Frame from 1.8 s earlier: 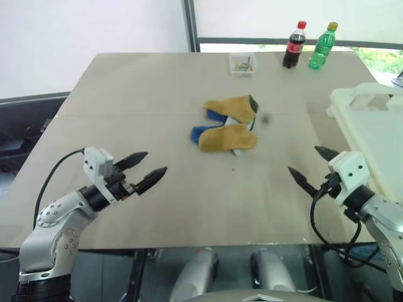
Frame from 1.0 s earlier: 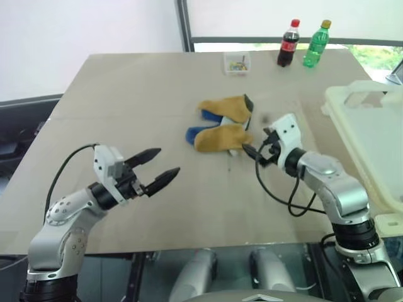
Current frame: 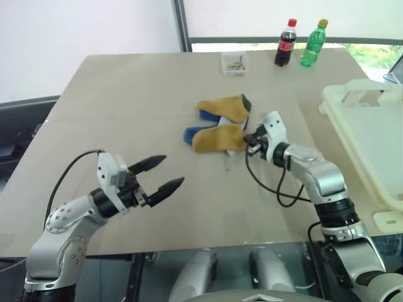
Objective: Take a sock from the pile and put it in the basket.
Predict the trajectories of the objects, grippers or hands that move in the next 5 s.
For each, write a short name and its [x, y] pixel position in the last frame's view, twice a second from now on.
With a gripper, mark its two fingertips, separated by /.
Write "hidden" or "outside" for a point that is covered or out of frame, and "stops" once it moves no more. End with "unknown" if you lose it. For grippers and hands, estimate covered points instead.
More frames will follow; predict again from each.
mustard yellow sock: [221, 139] [225, 152] [229, 164] [237, 182] [254, 194] [246, 198] stops
left gripper: [167, 156]/[184, 177] [169, 155]/[187, 177] [171, 155]/[189, 177] [175, 155]/[193, 177] [179, 162]/[195, 186] [182, 165]/[195, 189] [188, 168]/[201, 192] [194, 169]/[206, 194] [194, 172]/[207, 197] [192, 171]/[206, 195] [186, 163]/[202, 186]
right gripper: [243, 139]/[246, 136] [247, 155]/[250, 152] [251, 170]/[253, 168] [258, 194]/[261, 191] [278, 182]/[281, 179] [273, 190]/[275, 187] [271, 184]/[275, 179] [268, 179]/[273, 172] [259, 182]/[271, 163] [259, 181]/[275, 159] [246, 131]/[265, 115]

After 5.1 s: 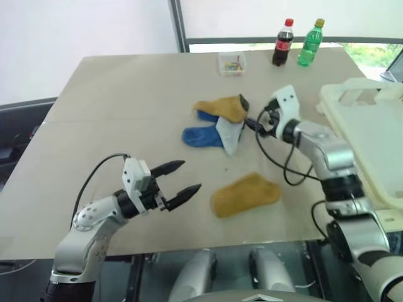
mustard yellow sock: [224, 108] [220, 108] [218, 108] [215, 122] [231, 151] [249, 159] [248, 159] [248, 159] [249, 159] [244, 179] [245, 189]
left gripper: [185, 161]/[201, 184] [178, 163]/[196, 184] [177, 162]/[195, 184] [177, 161]/[196, 183] [180, 162]/[197, 184] [183, 162]/[200, 183] [197, 158]/[214, 174] [208, 158]/[220, 169] [220, 159]/[226, 164] [220, 179]/[223, 182] [221, 189]/[224, 192]
right gripper: [243, 119]/[263, 104] [234, 113]/[241, 99] [233, 112]/[237, 105] [228, 132]/[231, 128] [250, 161]/[252, 158] [275, 157]/[277, 154] [271, 157]/[274, 154] [270, 156]/[272, 154] [268, 156]/[271, 153] [267, 171]/[270, 168] [267, 183]/[271, 180]

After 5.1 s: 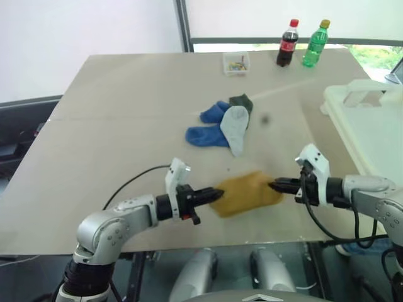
mustard yellow sock: [247, 196] [247, 196] [247, 196] [247, 196] [247, 196] [247, 196] [247, 196] [255, 192] [264, 188] stops
mustard yellow sock: [245, 190] [248, 193] [249, 192] [250, 192] [251, 193] [250, 193] [249, 193] [254, 189] [263, 186] stops
left gripper: [222, 190]/[225, 193] [223, 193]/[226, 196] [216, 190]/[226, 199] [209, 189]/[223, 203] [207, 190]/[220, 206] [211, 197]/[224, 213] [220, 199]/[231, 213] [239, 194]/[253, 206] [258, 179]/[267, 198] [263, 176]/[273, 195] [245, 186]/[255, 203]
right gripper: [268, 184]/[271, 182] [270, 189]/[273, 187] [272, 187]/[276, 183] [274, 185]/[279, 180] [280, 184]/[283, 176] [264, 190]/[267, 186] [260, 191]/[263, 187] [261, 191]/[263, 187] [264, 192]/[267, 188] stops

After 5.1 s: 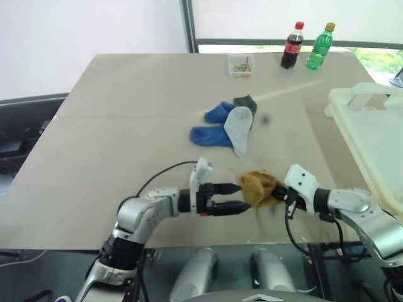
mustard yellow sock: [263, 189] [265, 188] [268, 188] [267, 188] [265, 189] [265, 189] [263, 190] [257, 188] [287, 150] [342, 96] [361, 106]
mustard yellow sock: [261, 187] [265, 186] [268, 186] [267, 186] [265, 187] [265, 187] [263, 188] [257, 187] [287, 148] [342, 95] [361, 104]
left gripper: [242, 187]/[251, 205] [258, 183]/[270, 200] [269, 178]/[283, 193] [272, 179]/[285, 196] [268, 177]/[278, 199] [247, 168]/[256, 193] [233, 170]/[241, 195] [215, 175]/[224, 203] [221, 166]/[232, 194] [233, 150]/[246, 178] [236, 147]/[250, 172]
right gripper: [265, 192]/[268, 188] [266, 190]/[269, 187] [267, 189]/[270, 186] [263, 181]/[270, 169] [259, 179]/[271, 158] [259, 193]/[274, 173] [257, 195]/[271, 177] [253, 191]/[261, 185] [282, 151]/[286, 148] [337, 99]/[341, 94] [355, 109]/[364, 103]

